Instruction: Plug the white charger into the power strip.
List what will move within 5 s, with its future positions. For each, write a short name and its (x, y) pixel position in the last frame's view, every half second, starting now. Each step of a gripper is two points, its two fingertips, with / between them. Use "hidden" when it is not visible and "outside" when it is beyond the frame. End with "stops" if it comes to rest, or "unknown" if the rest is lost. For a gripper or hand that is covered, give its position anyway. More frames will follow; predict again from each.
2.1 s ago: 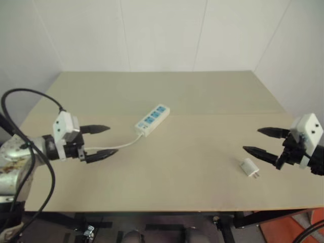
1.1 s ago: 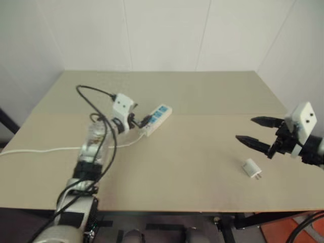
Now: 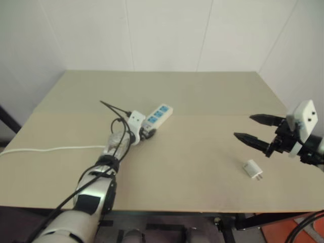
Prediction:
white power strip with blue sockets: (156, 119) (173, 146) (184, 165) (185, 167) (185, 168) (185, 169) (184, 168) stops
white charger: (252, 168) (252, 168) (252, 168) (252, 168) (252, 169) (250, 165) (231, 142) (189, 131) (173, 150) (170, 154) (170, 156)
left gripper: (143, 123)/(156, 130) (157, 140)/(164, 156) (167, 153)/(170, 174) (168, 156)/(171, 176) (168, 157)/(171, 178) (168, 158)/(171, 179) (166, 158)/(169, 178) (166, 157)/(169, 177) stops
right gripper: (249, 117)/(233, 134) (255, 117)/(238, 128) (254, 135)/(243, 141) (250, 152)/(244, 156) (249, 159)/(243, 164) (245, 160)/(239, 166) (226, 137)/(219, 142) (188, 126)/(181, 131) (170, 144)/(165, 152) (167, 148)/(163, 156) (167, 150)/(163, 159)

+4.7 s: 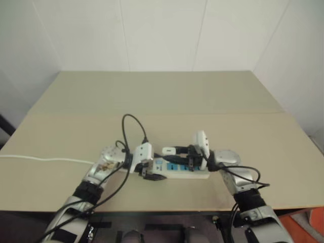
white charger: (169, 154) (170, 156) (171, 158) (172, 160) (173, 161) stops
right gripper: (167, 149)/(162, 157) (168, 151)/(163, 159) (169, 153)/(165, 161) (169, 154)/(165, 162) (171, 155)/(166, 164) (172, 156)/(167, 164) stops

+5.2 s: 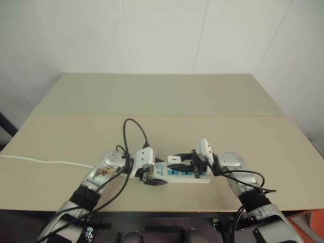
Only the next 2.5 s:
left gripper: (165, 161)/(168, 183) (162, 161)/(165, 182) (160, 161)/(163, 182) (143, 153)/(147, 174) (122, 142)/(126, 164) (115, 139)/(120, 161)
right gripper: (171, 157)/(167, 167) (177, 155)/(176, 168) (180, 152)/(177, 171) (206, 151)/(202, 170) (235, 148)/(228, 168) (246, 149)/(238, 169)

